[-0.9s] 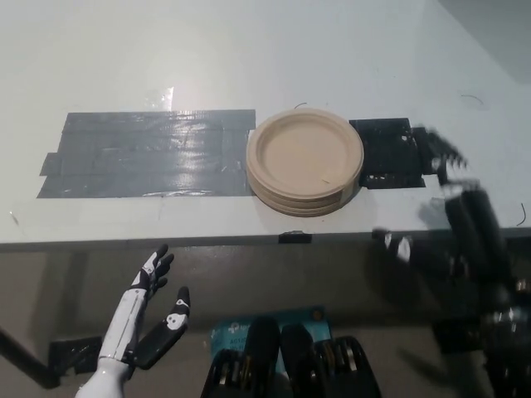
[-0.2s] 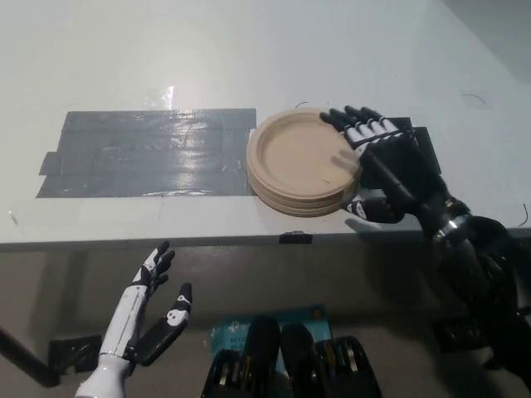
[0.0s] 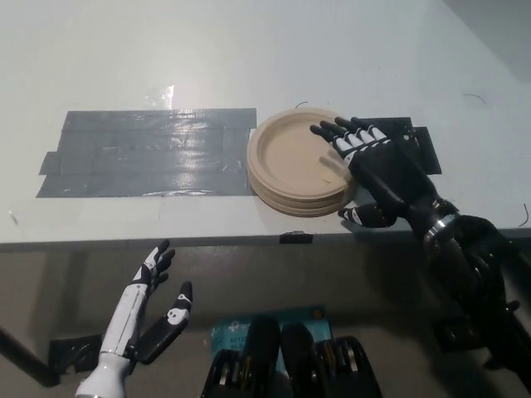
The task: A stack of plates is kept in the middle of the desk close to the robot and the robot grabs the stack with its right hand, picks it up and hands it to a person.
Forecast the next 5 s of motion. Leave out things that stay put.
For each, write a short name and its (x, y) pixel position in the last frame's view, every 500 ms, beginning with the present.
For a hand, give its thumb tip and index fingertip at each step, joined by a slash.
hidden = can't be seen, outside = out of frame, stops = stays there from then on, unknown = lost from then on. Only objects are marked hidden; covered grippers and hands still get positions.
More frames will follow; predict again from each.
stack of beige plates: (304, 162) (304, 162) (304, 162) (297, 149) (297, 139) (303, 122) (294, 84) (300, 95) (295, 94) (281, 74) hidden
left robot hand: (187, 282)/(167, 240) (190, 279)/(169, 236) (190, 279)/(169, 236) (190, 277)/(171, 234) (190, 276)/(172, 234) (191, 275)/(173, 232) (191, 272)/(174, 229) (192, 271)/(174, 228) (192, 274)/(175, 230) (191, 274)/(175, 230) (186, 273)/(176, 230)
right robot hand: (339, 213)/(311, 128) (341, 219)/(307, 140) (336, 213)/(307, 146) (314, 199)/(295, 147) (303, 189)/(290, 145) (294, 169)/(289, 128) (284, 141)/(284, 95) (289, 147)/(289, 104) (284, 145)/(284, 102) (270, 122)/(270, 79) (275, 123)/(265, 48)
human hand: outside outside outside outside outside outside outside outside (316, 45)/(274, 44) (297, 36)/(266, 34) outside

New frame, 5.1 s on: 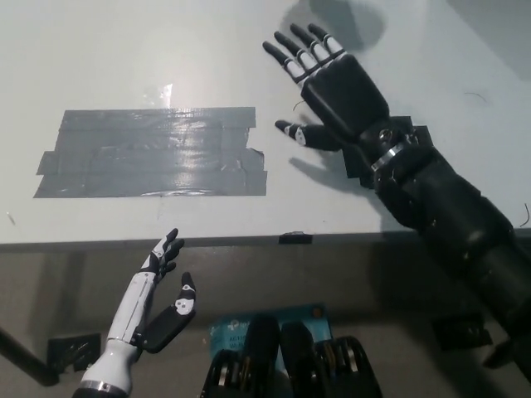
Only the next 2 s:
left robot hand: (186, 273)/(176, 230) (189, 271)/(176, 228) (192, 272)/(176, 231) (194, 278)/(174, 244) (194, 302)/(172, 265)
right robot hand: (276, 124)/(265, 44) (280, 159)/(273, 54) (310, 266)/(327, 153) (339, 343)/(387, 238) (345, 357)/(392, 267)

